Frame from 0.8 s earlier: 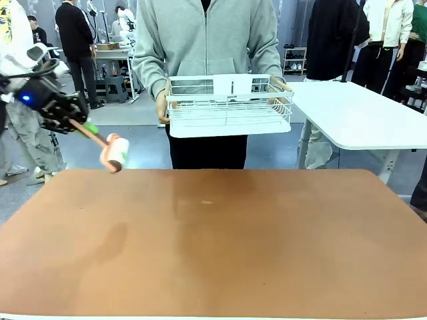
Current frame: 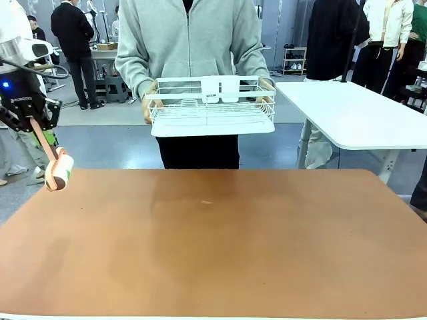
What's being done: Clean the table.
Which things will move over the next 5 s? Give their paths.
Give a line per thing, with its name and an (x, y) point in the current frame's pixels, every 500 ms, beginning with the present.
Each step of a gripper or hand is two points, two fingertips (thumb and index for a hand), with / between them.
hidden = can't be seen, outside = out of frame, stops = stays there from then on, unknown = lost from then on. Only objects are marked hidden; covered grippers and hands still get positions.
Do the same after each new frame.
pink lint roller: (55, 160) (57, 160) (57, 160) (57, 160) (57, 160) (57, 160) (57, 160) (57, 160) (57, 160) (58, 160) (70, 161)
white wire dish rack: (211, 107) (202, 107) (201, 111) (207, 135) (203, 173) (202, 187) stops
human hand on the left: (162, 106)/(154, 121) (154, 106)/(145, 120) (151, 109)/(143, 124) (149, 126)/(144, 141) (143, 151)/(137, 162) (140, 159)/(133, 169) (144, 157)/(138, 166) (153, 154)/(149, 163) (162, 151)/(161, 160) (175, 157)/(171, 164) (169, 156)/(164, 163)
human hand on the right: (258, 103)/(264, 113) (251, 104)/(257, 114) (251, 106)/(257, 118) (258, 124)/(265, 136) (260, 162)/(272, 169) (273, 172)/(282, 180) (284, 162)/(287, 173) (273, 159)/(276, 169) (262, 157)/(265, 165) (266, 159)/(269, 166) (256, 157)/(258, 164)
robot's left gripper: (50, 142)/(41, 143) (53, 142)/(44, 143) (53, 142)/(44, 143) (53, 142)/(44, 143) (53, 142)/(44, 143) (53, 142)/(44, 143) (53, 142)/(44, 143) (53, 142)/(44, 143) (53, 142)/(44, 143) (53, 142)/(44, 143) (70, 140)/(63, 144)

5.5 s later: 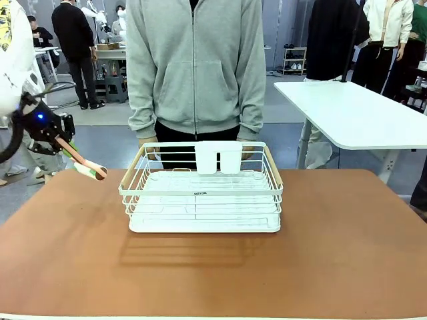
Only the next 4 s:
pink lint roller: (84, 163) (86, 169) (88, 175) (90, 182) (89, 185) (87, 188) (86, 191) (86, 194) (85, 196)
human hand on the left: (158, 152)/(154, 160) (152, 151)/(146, 159) (156, 150)/(151, 158) (175, 151)/(171, 158) (177, 151)/(173, 158) (176, 151)/(172, 157) (174, 150)/(170, 156) stops
human hand on the right: (242, 153)/(242, 161) (230, 152)/(230, 160) (234, 152)/(234, 160) (245, 151)/(244, 159) (248, 151)/(247, 159) (247, 151)/(246, 159) (246, 151)/(244, 159) stops
robot's left gripper: (74, 149)/(69, 154) (74, 160)/(70, 165) (79, 164)/(76, 169) (80, 170)/(76, 178) (81, 163)/(70, 183) (73, 163)/(57, 188) (67, 154)/(50, 180) stops

